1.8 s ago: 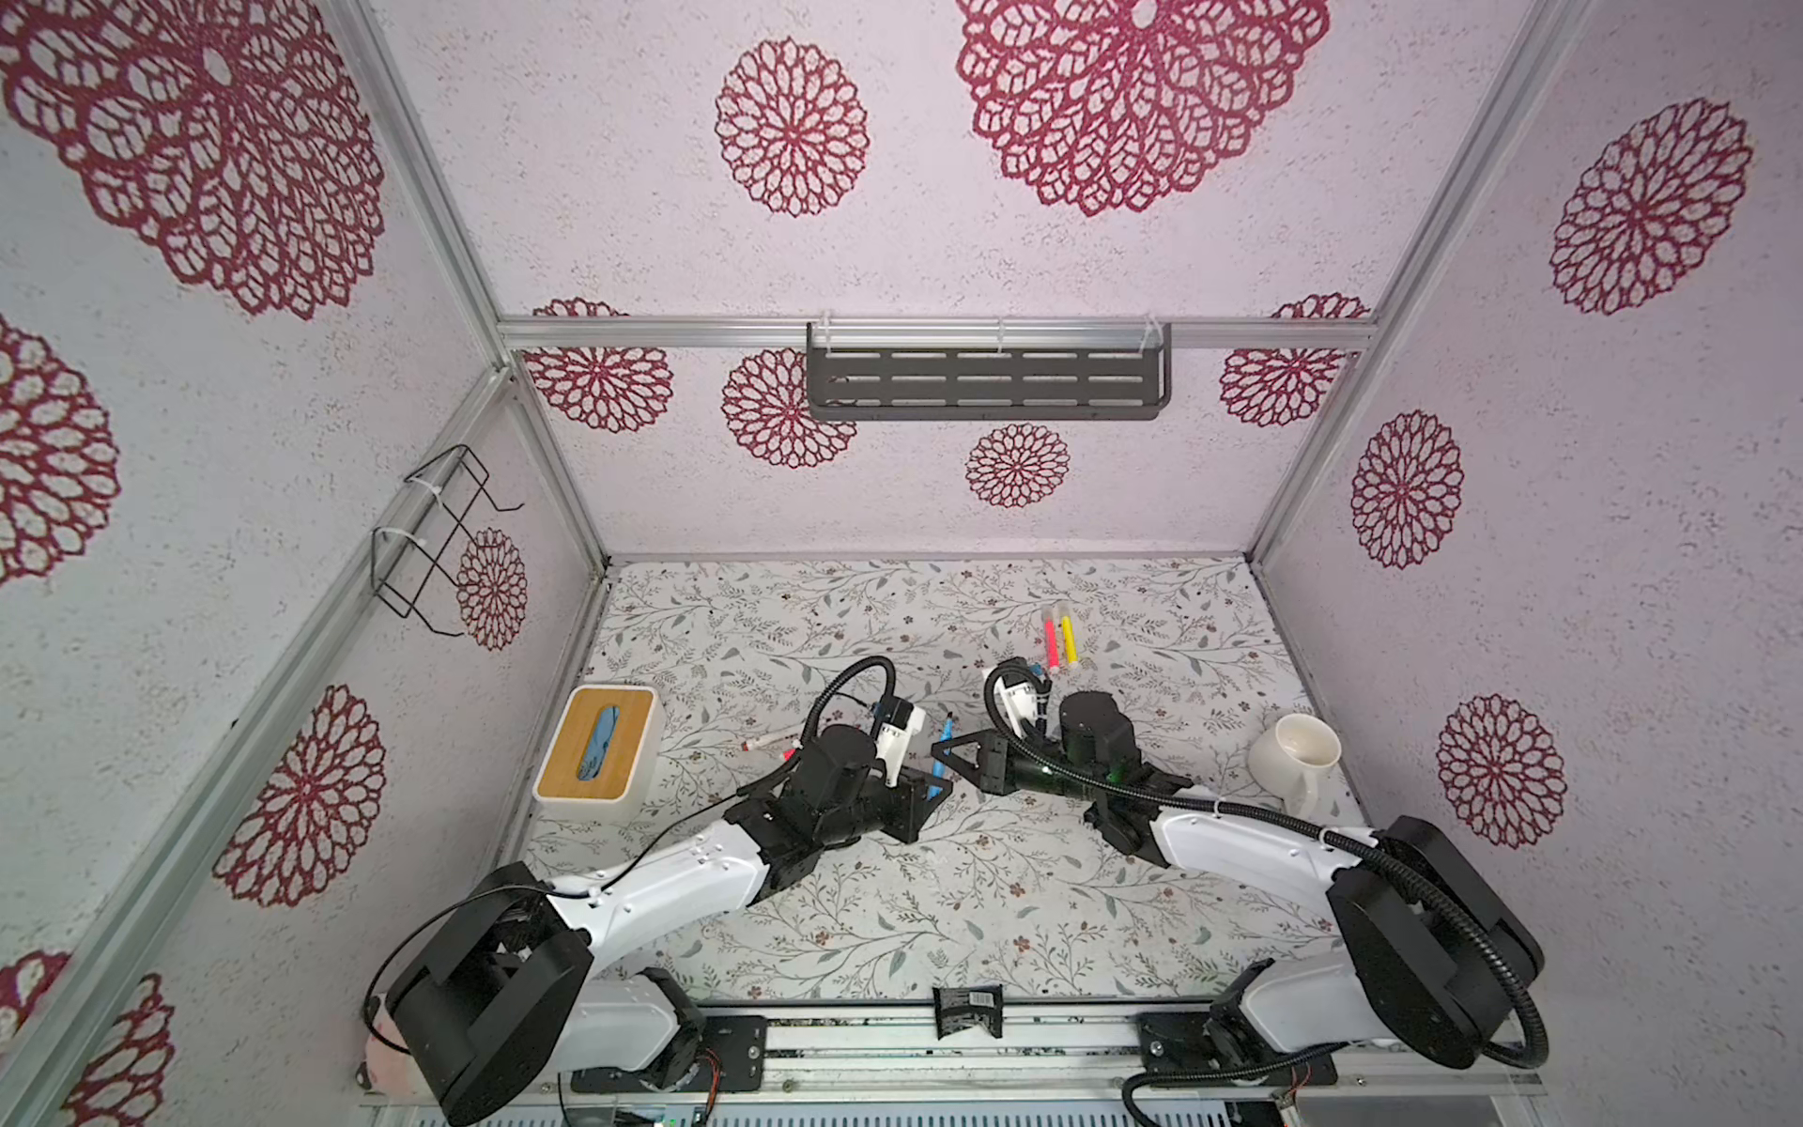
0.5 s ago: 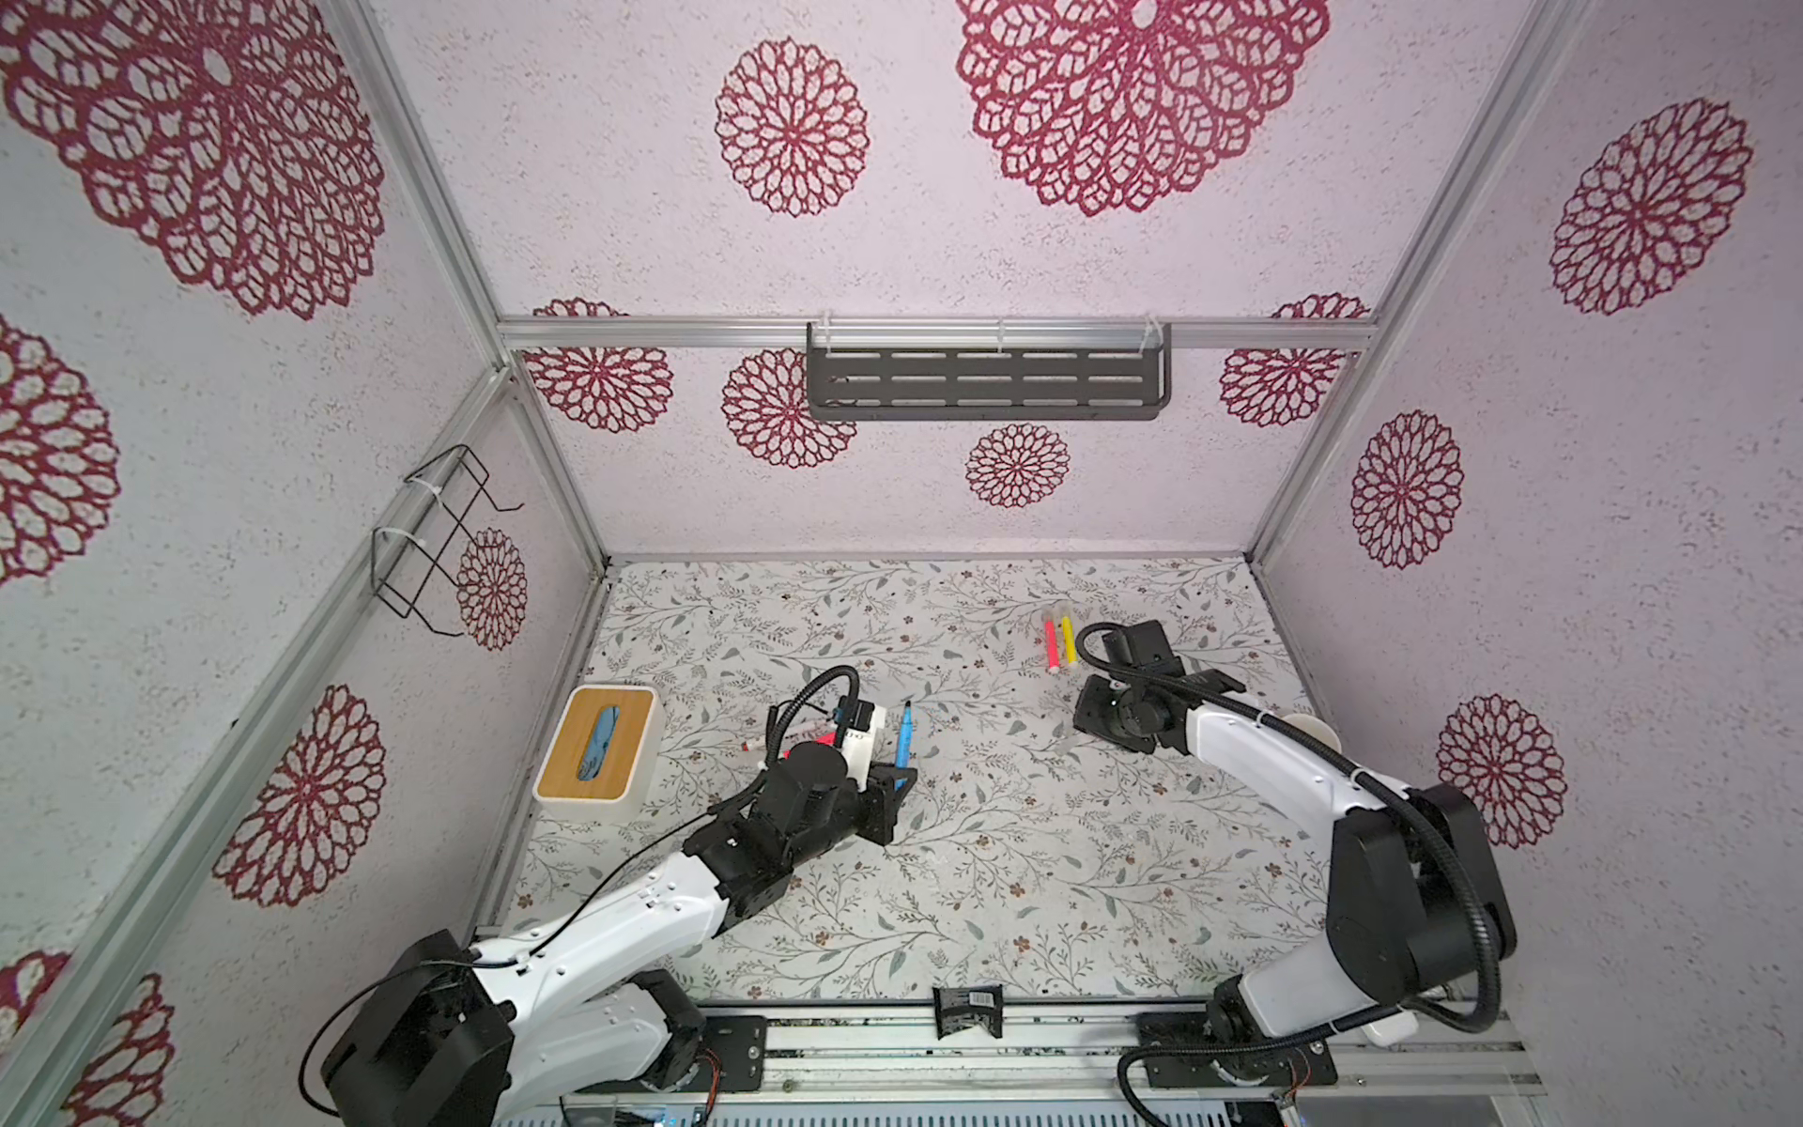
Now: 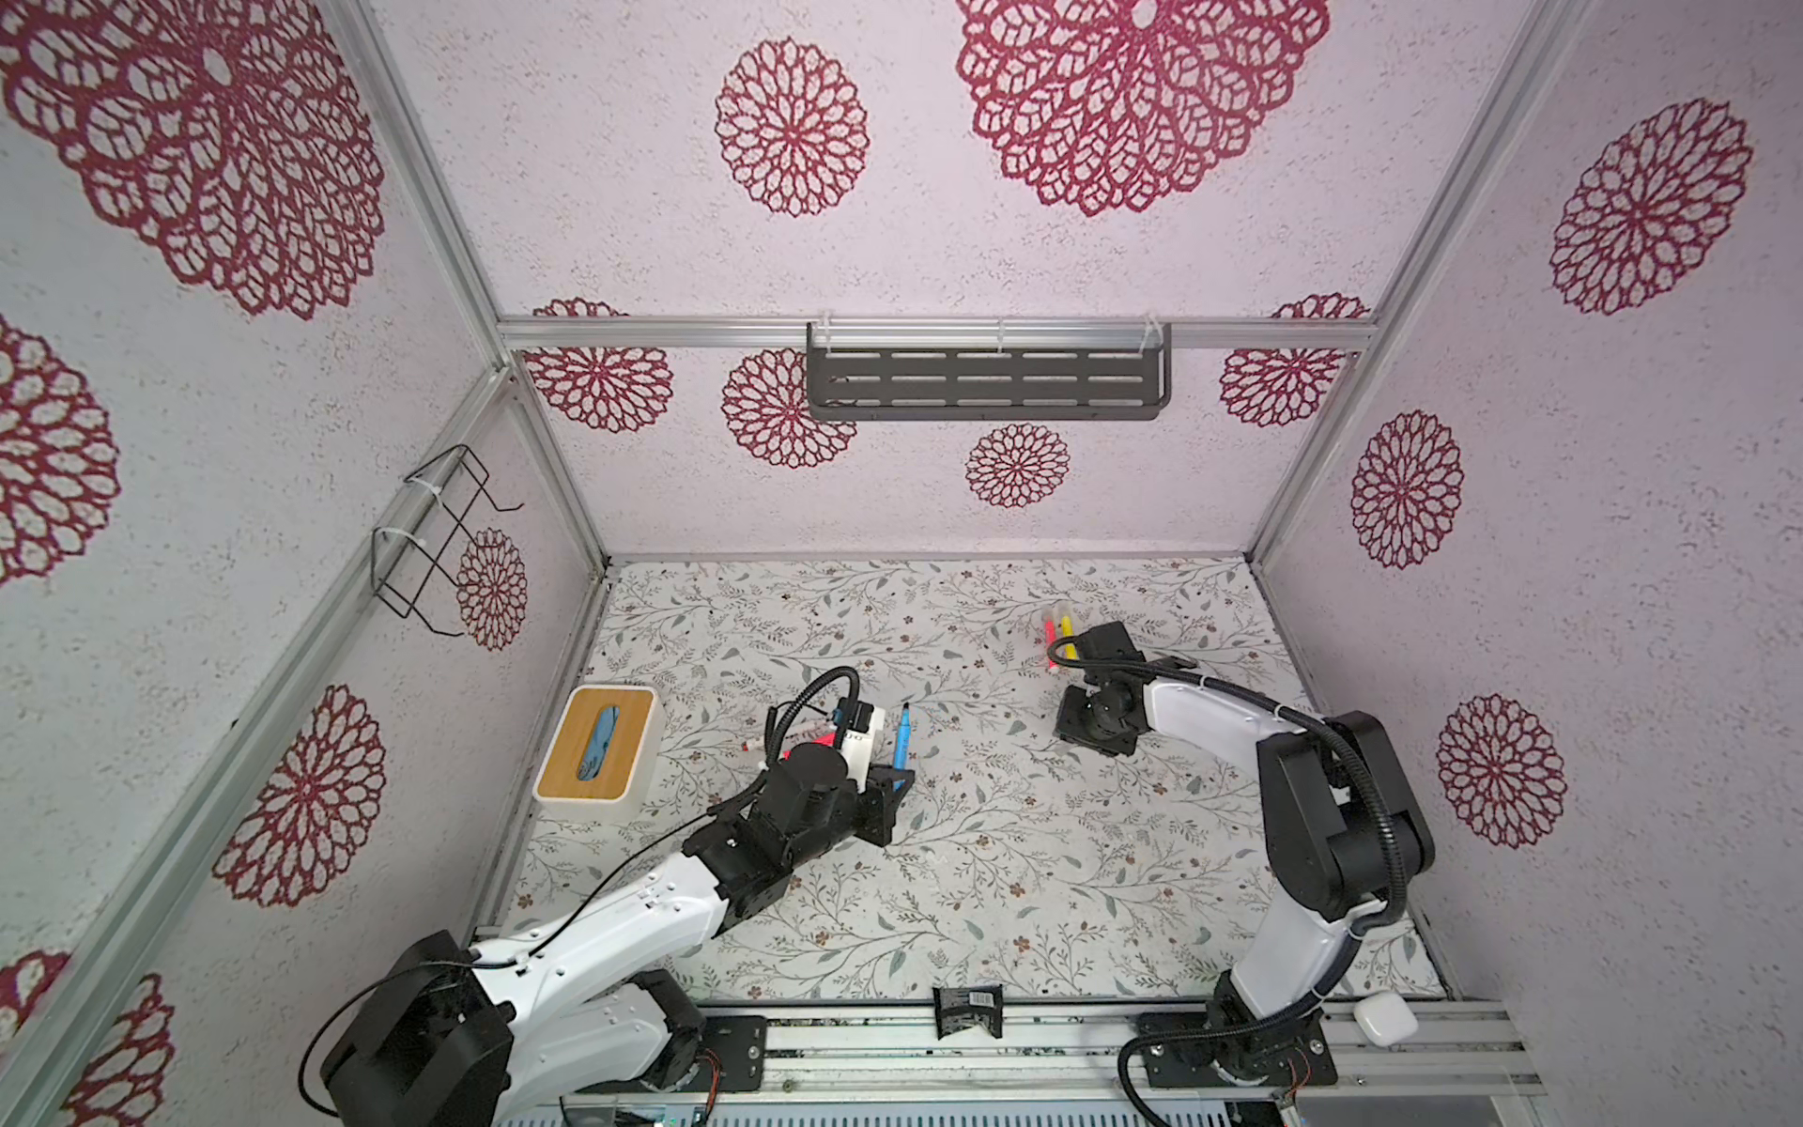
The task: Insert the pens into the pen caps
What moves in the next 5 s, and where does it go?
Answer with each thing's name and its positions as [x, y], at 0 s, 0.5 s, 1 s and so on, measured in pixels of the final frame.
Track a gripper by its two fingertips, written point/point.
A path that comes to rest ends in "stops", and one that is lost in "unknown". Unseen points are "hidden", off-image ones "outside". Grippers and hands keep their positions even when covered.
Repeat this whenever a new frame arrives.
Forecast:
blue pen: [901, 738] [899, 741] [899, 744] [893, 742] [888, 743] [883, 748] [882, 749] [892, 743] [919, 746] [941, 752] [945, 755]
clear pen cap: [1048, 752] [1048, 752] hidden hidden hidden hidden hidden [989, 704] [978, 690] [960, 684] [945, 693]
robot's left gripper: [901, 774]/[911, 777] [898, 775]/[908, 778] [896, 777]/[906, 780] [892, 772]/[903, 776] [888, 772]/[899, 775] [882, 780]/[892, 783] [882, 779]/[892, 783] [890, 774]/[901, 778] [928, 773]/[937, 778] [950, 784]/[958, 789] [951, 785]/[959, 791]
robot's right gripper: [1066, 731]/[1088, 738] [1053, 738]/[1075, 744] [1057, 746]/[1068, 747] [1041, 760]/[1051, 760] [1035, 759]/[1055, 759] [1038, 757]/[1047, 757] [1036, 758]/[1045, 758] [1001, 712]/[1008, 712] [979, 684]/[983, 683] [955, 677]/[958, 675] [947, 685]/[950, 683]

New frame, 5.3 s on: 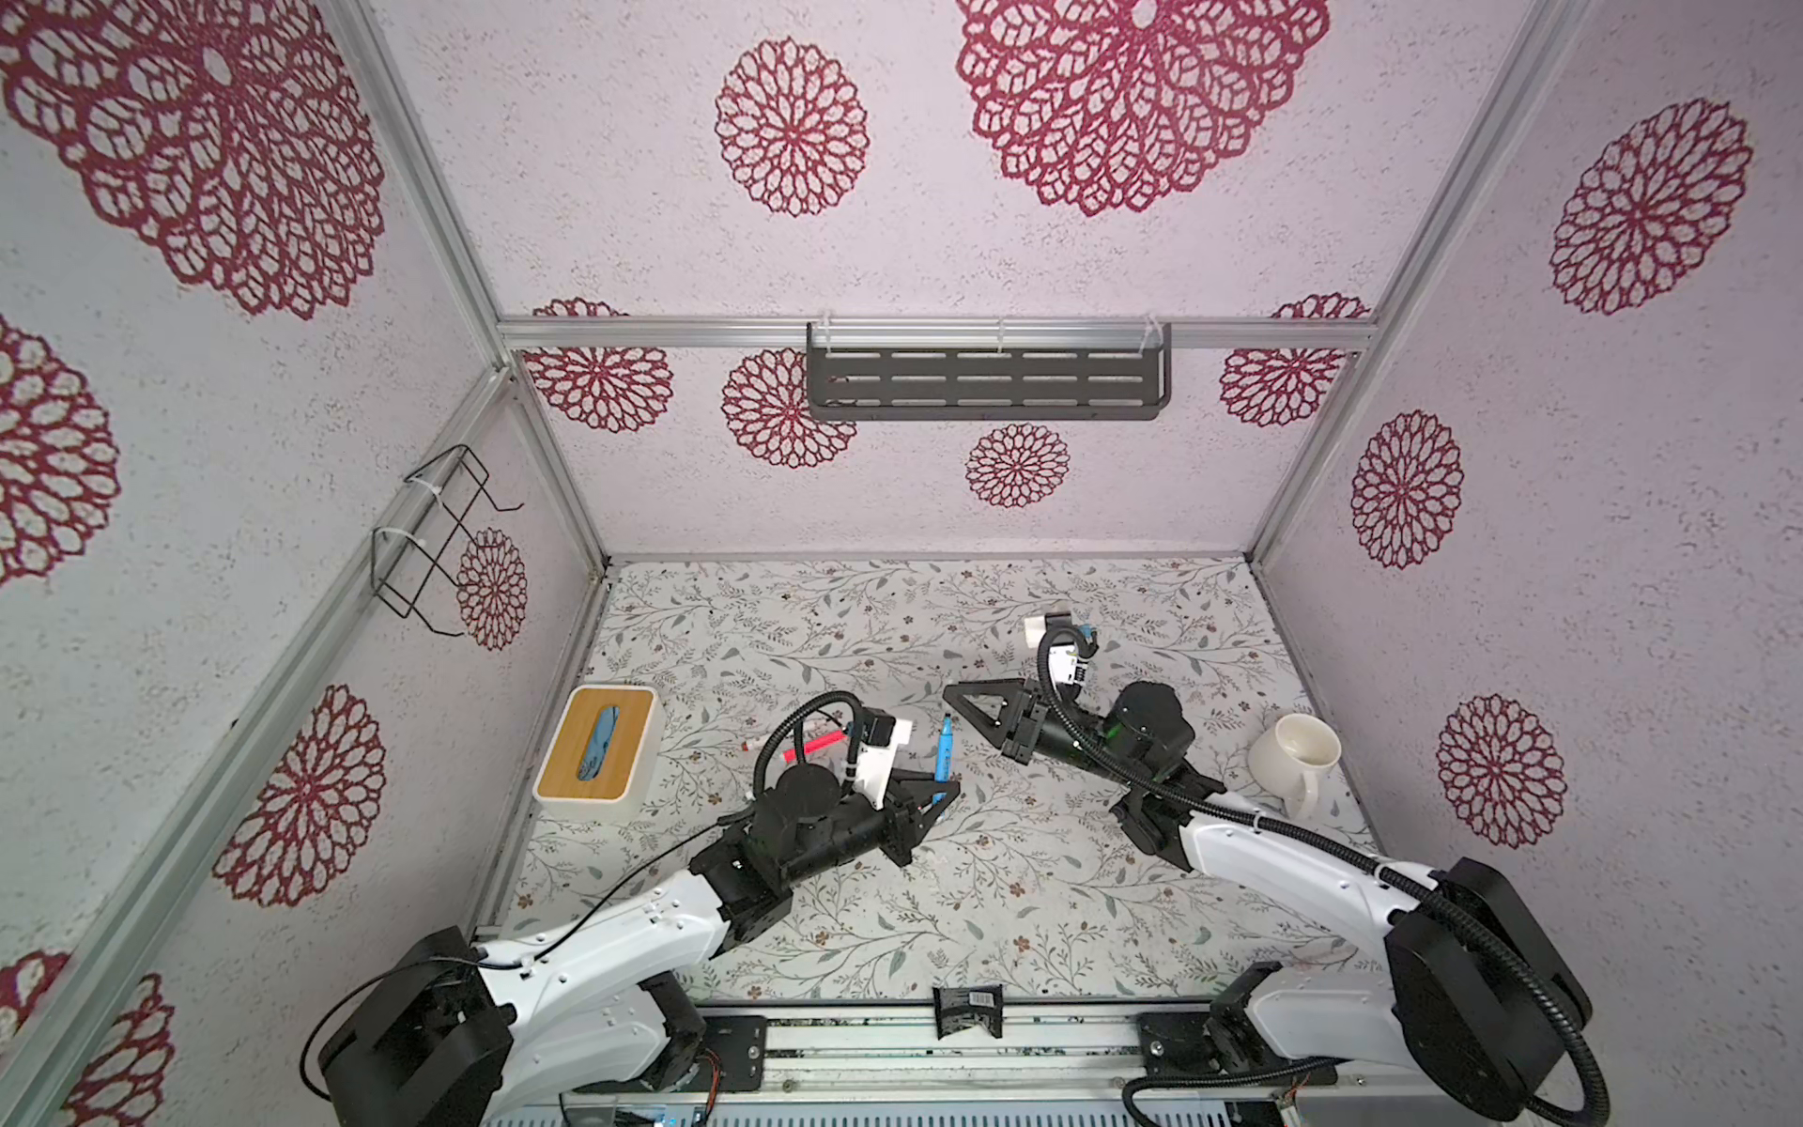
blue pen: [944, 755] [941, 761] [944, 761] [944, 755] [949, 758] [949, 758] [944, 775] [933, 792] [917, 800] [889, 743] [897, 751]
clear pen cap: [944, 696] [941, 713] [947, 716] [947, 713] [952, 716] [952, 716] [947, 733] [935, 749] [915, 755] [881, 698] [891, 708]
robot's left gripper: [950, 784]/[958, 789] [948, 783]/[956, 789] [953, 782]/[961, 789] [954, 778]/[962, 784] [959, 779]/[967, 785] [959, 779]/[967, 785] [949, 789]/[957, 795] [940, 800]/[946, 805] [933, 817]/[937, 822] [898, 756]/[906, 760] [911, 765]/[920, 769]
robot's right gripper: [944, 692]/[947, 690] [940, 709]/[942, 706] [944, 738]/[948, 728] [979, 712]/[995, 690] [945, 697]/[960, 687] [934, 707]/[945, 699] [932, 726]/[937, 722] [920, 742]/[927, 739] [910, 761]/[916, 758] [954, 779]/[986, 760] [909, 741]/[929, 729]

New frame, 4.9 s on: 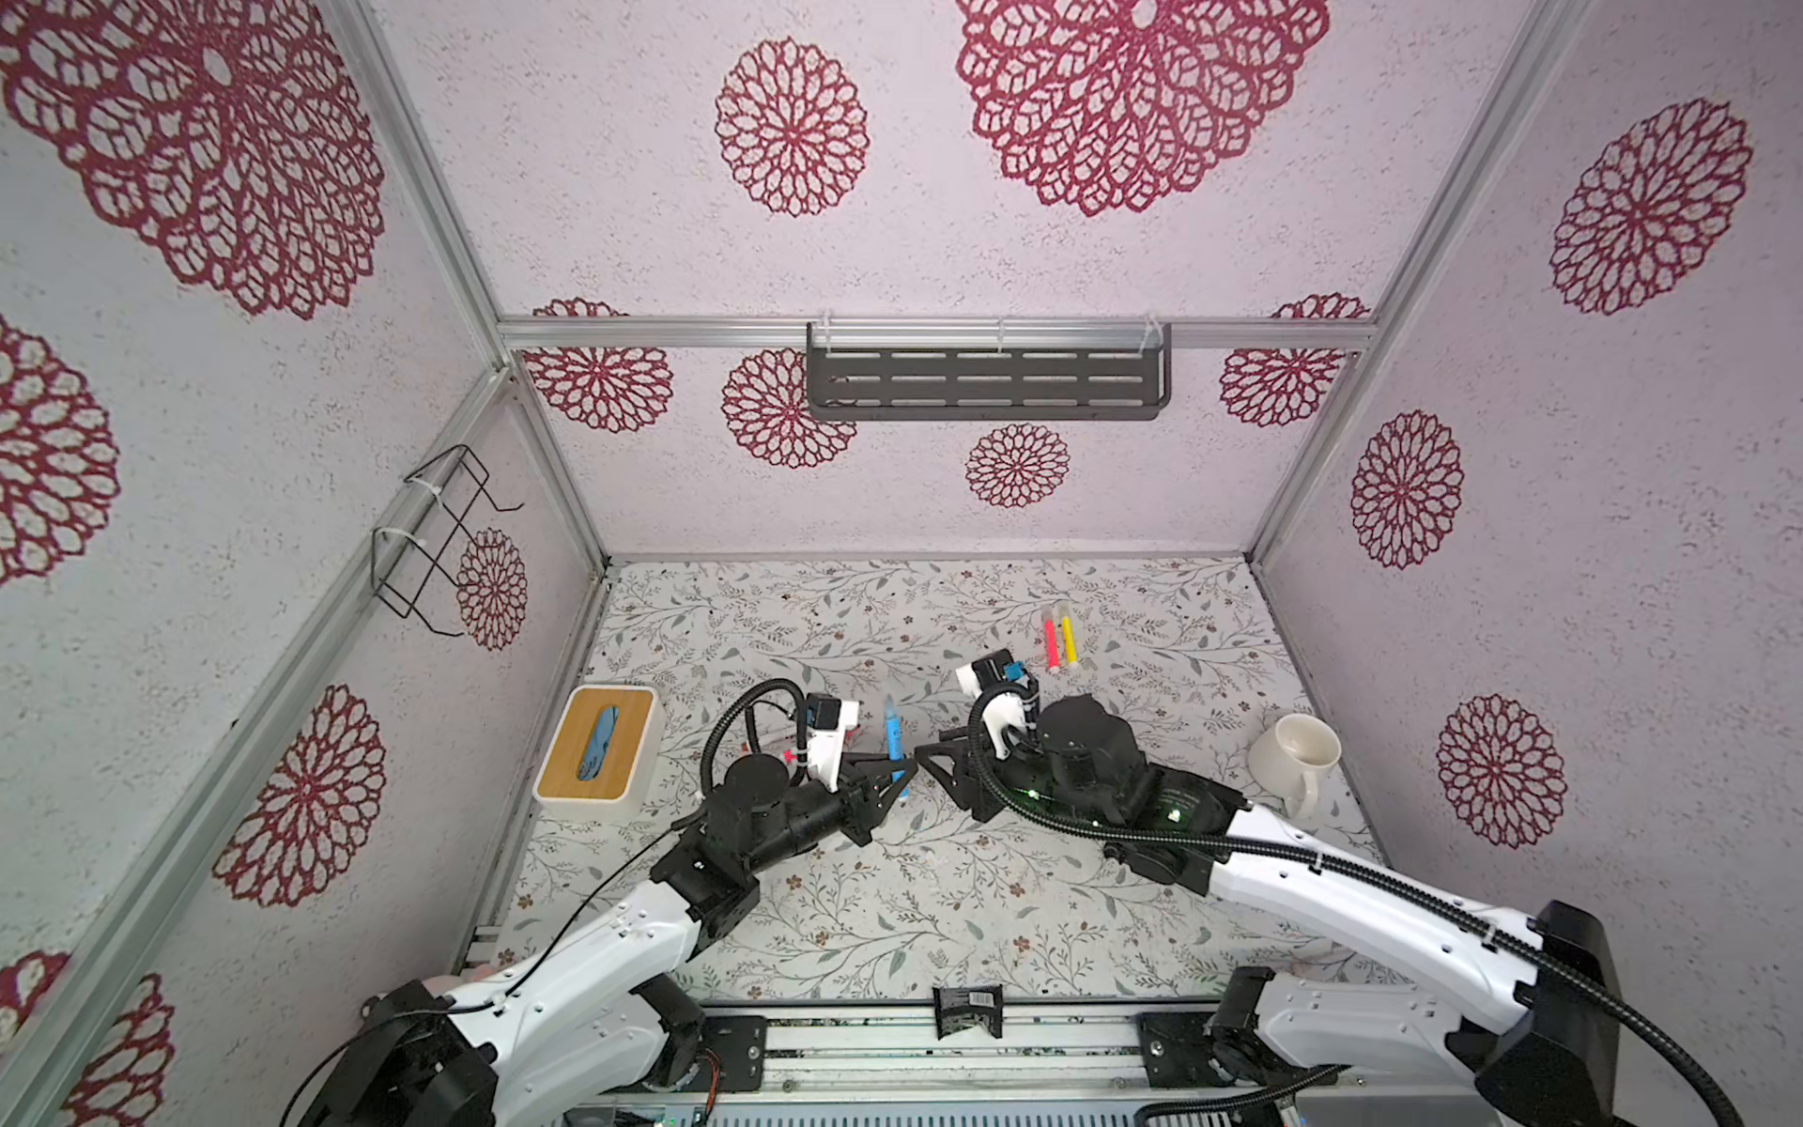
blue pen: [896, 749] [900, 755] [905, 751] [958, 728] [995, 690] [1000, 668] [1021, 657] [1036, 651] stops
robot's left gripper: [908, 762]/[915, 767] [912, 766]/[920, 771] [910, 765]/[919, 770] [866, 757]/[900, 766] [854, 759]/[889, 766] stops
robot's right gripper: [917, 752]/[939, 738] [885, 748]/[902, 737] [888, 747]/[896, 742] [950, 710]/[959, 708] [989, 671]/[998, 670] [992, 651]/[1001, 651] [1020, 642]/[1028, 641] [1030, 638]/[1052, 637] [1012, 615]/[1029, 613] [998, 647]/[1019, 644] [1016, 649]/[1038, 649]

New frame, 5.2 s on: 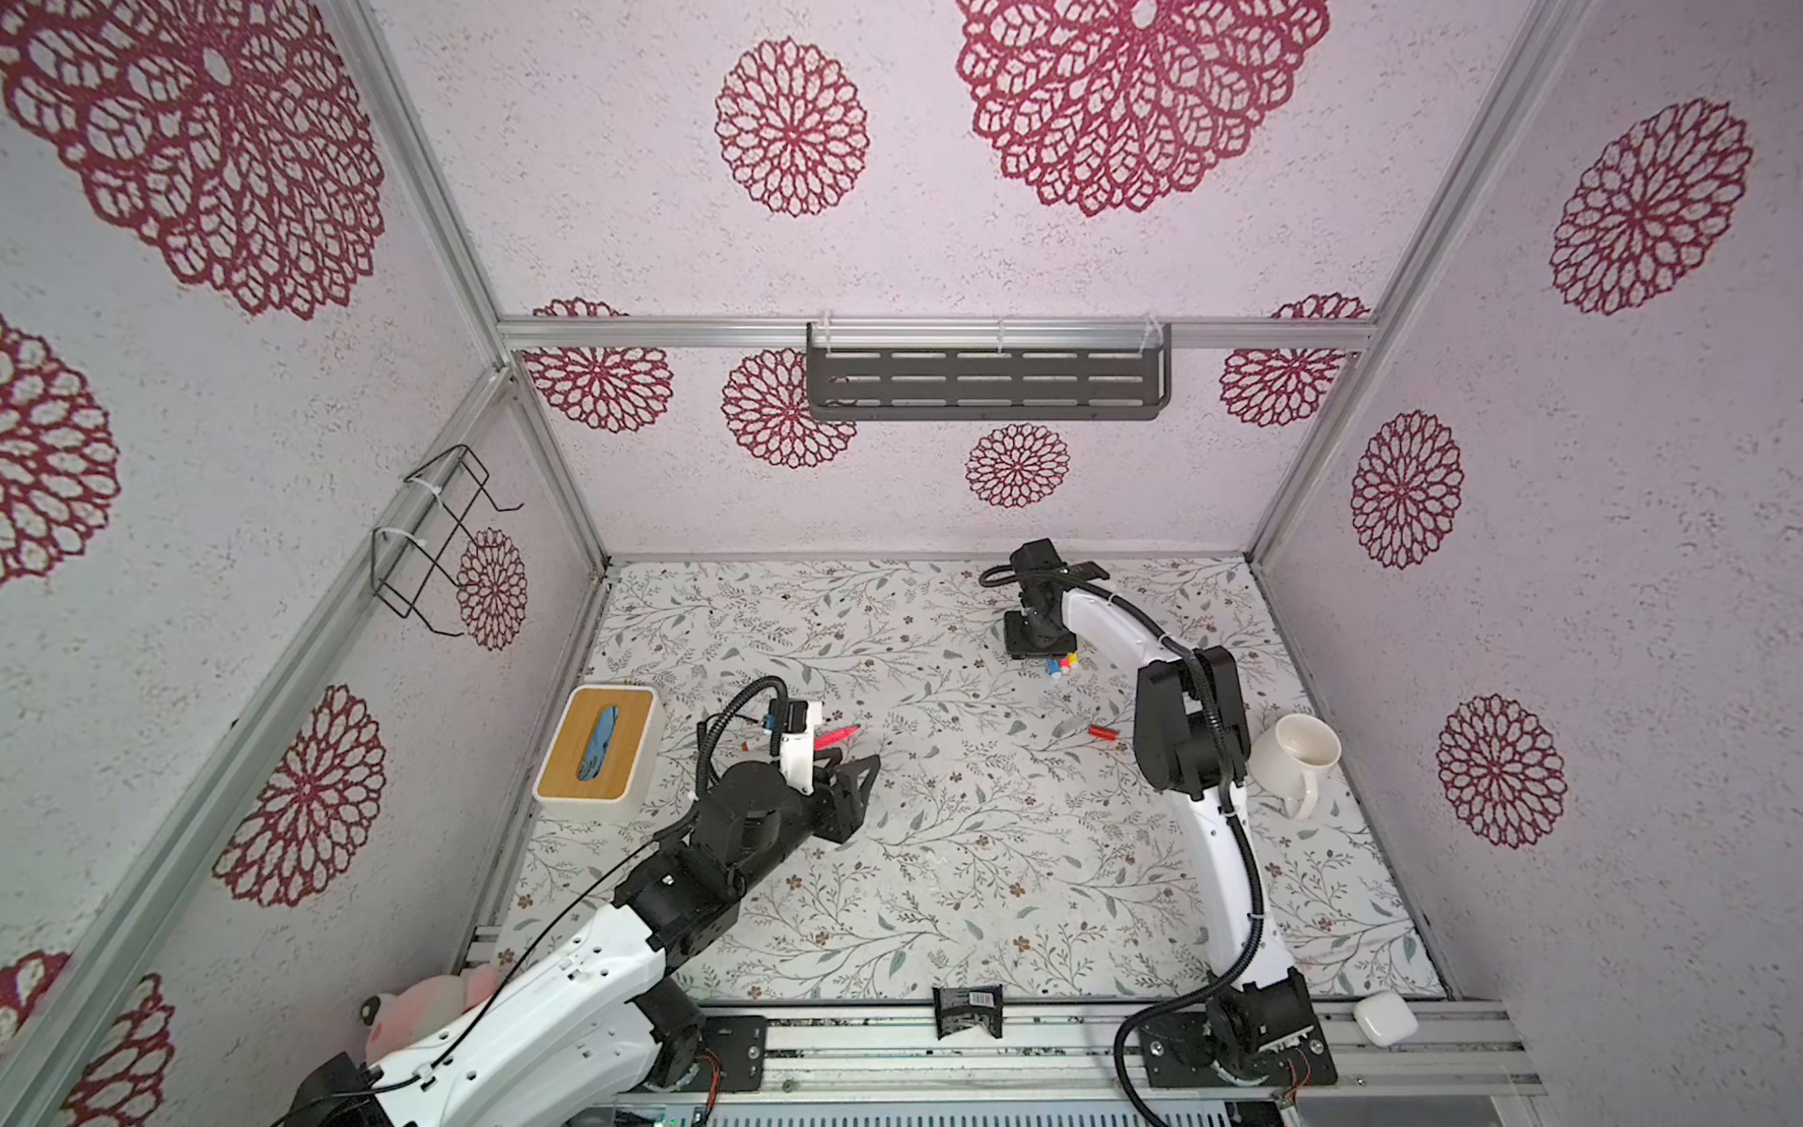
robot's left gripper: [842, 754]/[878, 762] [842, 754]/[878, 762] [839, 755]/[877, 763] [808, 738]/[847, 736] [789, 739]/[826, 735] [757, 720]/[792, 714] [758, 731]/[792, 726] [762, 737]/[796, 732] [776, 746]/[810, 741] [788, 760]/[819, 755] [805, 753]/[827, 751]
robot's right gripper: [1019, 649]/[1042, 649] [1024, 639]/[1047, 640] [1015, 643]/[1039, 645] [985, 602]/[1013, 599] [994, 682]/[1021, 675] [1014, 705]/[1043, 698] [1018, 723]/[1048, 717] stops

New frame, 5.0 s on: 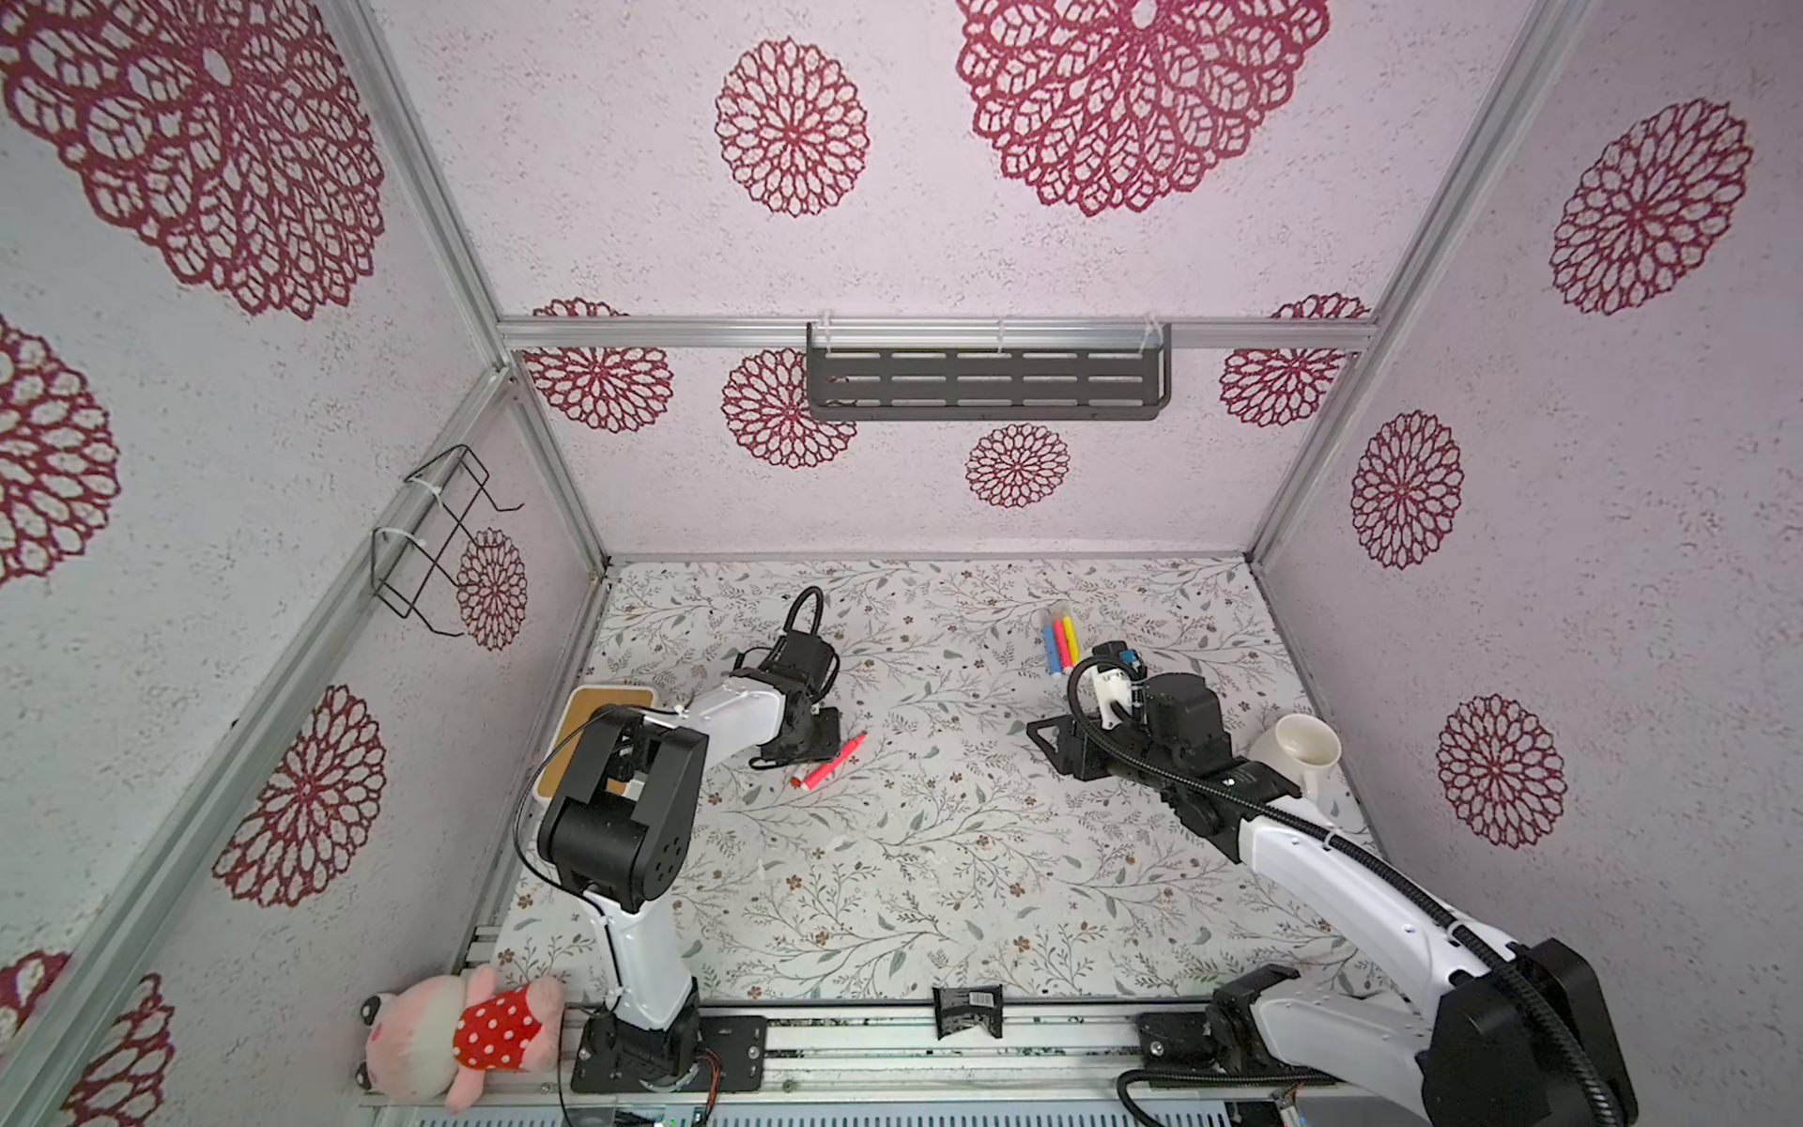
robot's left gripper: [805, 753]/[827, 751] [810, 751]/[821, 751] [818, 733]/[829, 733] [912, 738]/[921, 741] [944, 746]/[953, 750] [955, 751]/[963, 756] [952, 753]/[970, 763] [959, 756]/[966, 760] [926, 738]/[936, 742] [906, 743]/[916, 747] [898, 752]/[908, 755]
robot's right gripper: [1030, 728]/[1059, 724] [1033, 727]/[1063, 724] [1035, 724]/[1064, 721] [990, 747]/[1009, 742] [957, 740]/[972, 734] [952, 722]/[958, 720] [952, 718]/[956, 717] [953, 716]/[956, 715] [1001, 687]/[1027, 692] [1113, 684]/[1146, 708] [1108, 689]/[1134, 718]

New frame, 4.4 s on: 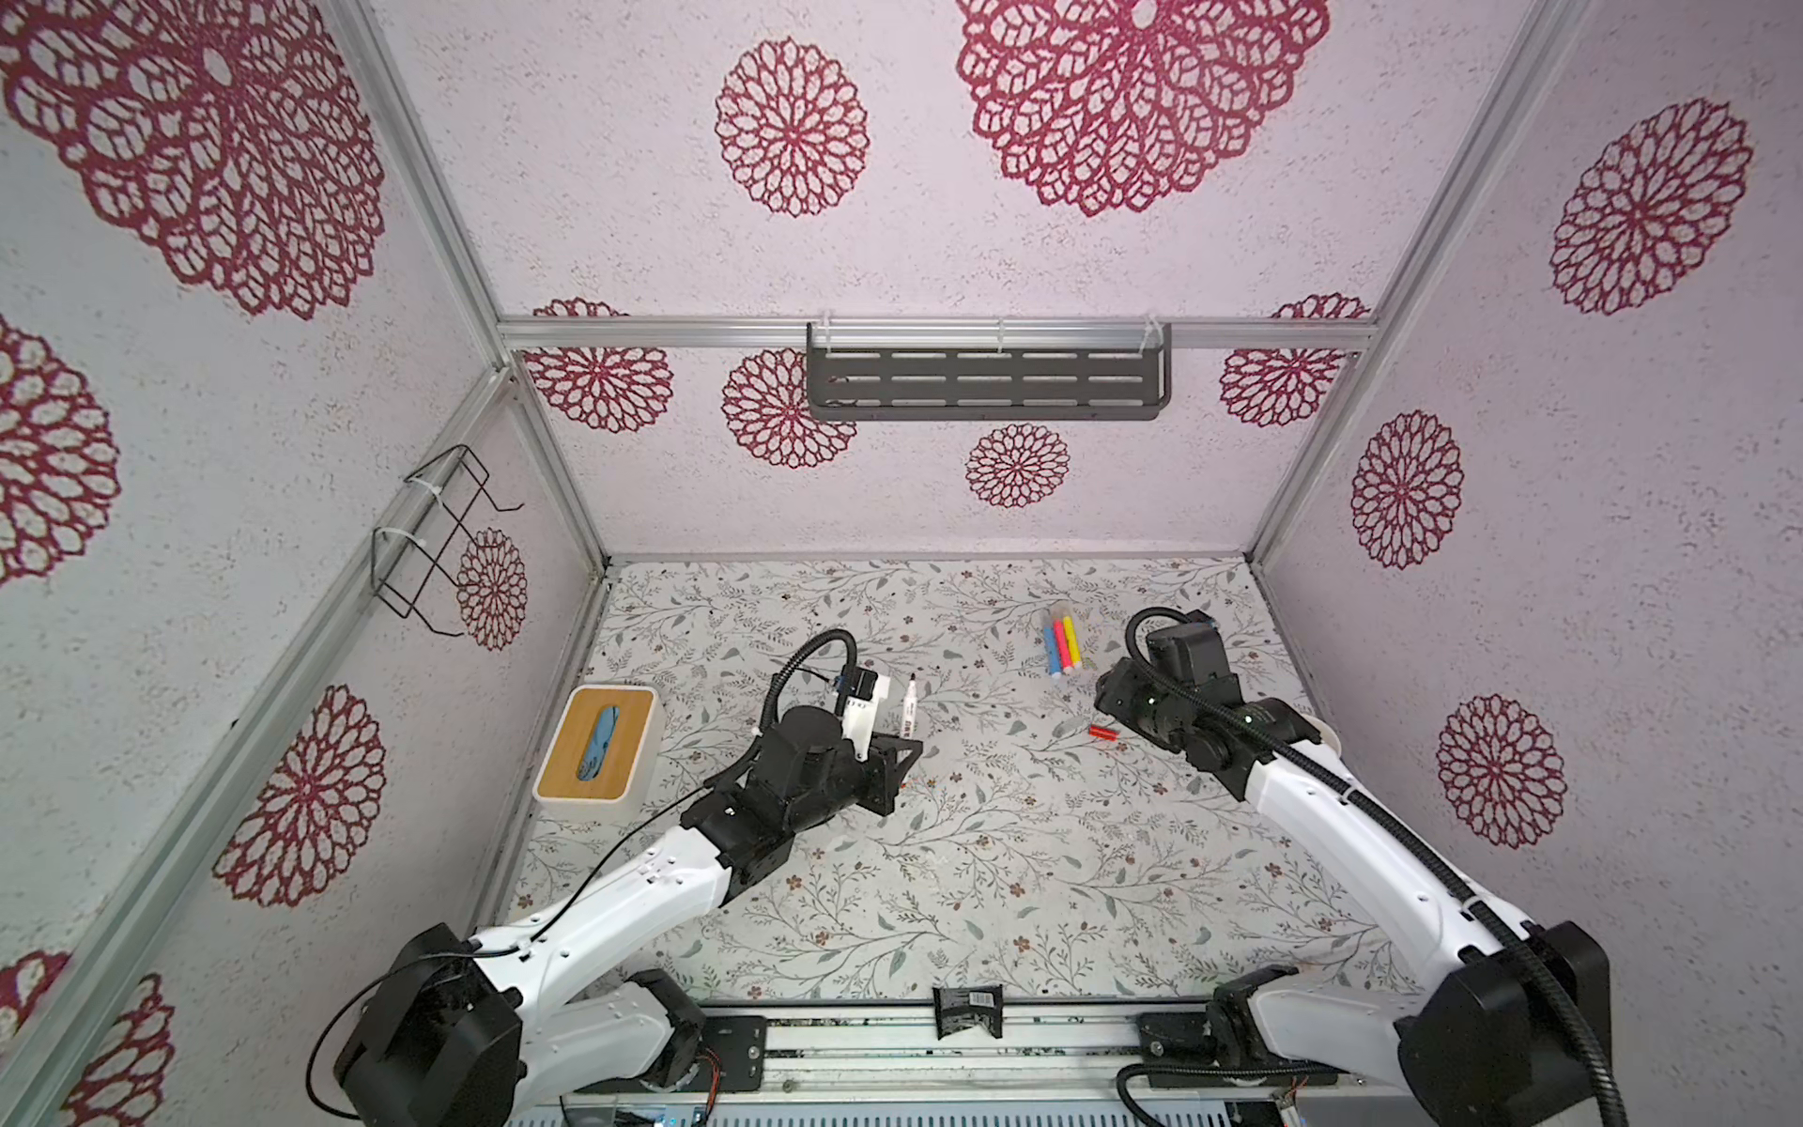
white pen: [907, 721] [900, 725] [895, 727] [894, 727] [892, 726] [889, 725] [886, 726] [895, 737] [957, 752] [975, 755] [975, 752]
red pen cap: [1101, 733] [1101, 733] [1101, 733] [1101, 733] [1099, 735] [1097, 739] [1100, 740] [1091, 705] [1036, 673] [1011, 673] [992, 690]
robot's left gripper: [909, 744]/[919, 747] [898, 753]/[908, 756] [897, 752]/[907, 755] [897, 753]/[906, 756] [892, 748]/[903, 751] [888, 745]/[898, 748] [884, 748]/[894, 751] [893, 760]/[904, 763] [961, 777]/[970, 782] stops
robot's right gripper: [1102, 682]/[1135, 703] [1111, 697]/[1139, 728] [1102, 710]/[1123, 737] [1103, 715]/[1119, 739] [1102, 724]/[1117, 746] [1104, 730]/[1109, 738] [1105, 739]/[1112, 746] [1099, 682]/[1107, 688] [1040, 647]/[1044, 648] [1012, 652]/[1016, 652] [993, 668]/[998, 667]

